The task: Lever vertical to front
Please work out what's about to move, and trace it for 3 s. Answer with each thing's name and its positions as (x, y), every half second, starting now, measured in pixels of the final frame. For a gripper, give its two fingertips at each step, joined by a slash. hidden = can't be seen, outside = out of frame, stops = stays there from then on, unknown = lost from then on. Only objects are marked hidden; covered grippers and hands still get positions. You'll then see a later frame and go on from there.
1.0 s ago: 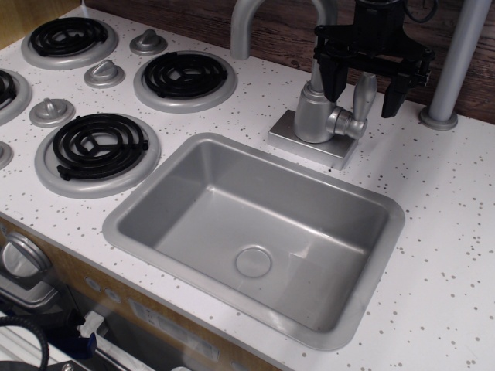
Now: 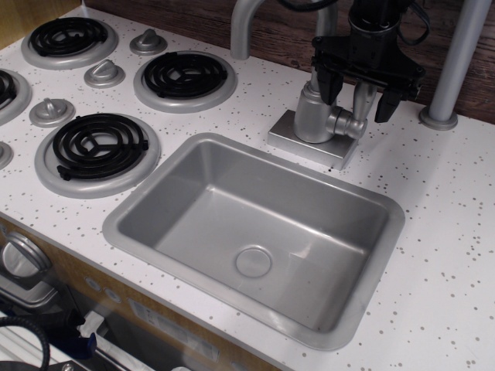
silver faucet lever: (362, 105) (362, 105) (361, 106) (354, 119) (351, 129) (349, 139) (346, 148)
black robot gripper: (328, 104)/(381, 121) (336, 94)/(382, 109) (346, 98)/(372, 105) (337, 120)/(364, 127) (329, 131)/(366, 140) (322, 142)/(367, 153) (315, 152)/(369, 166)

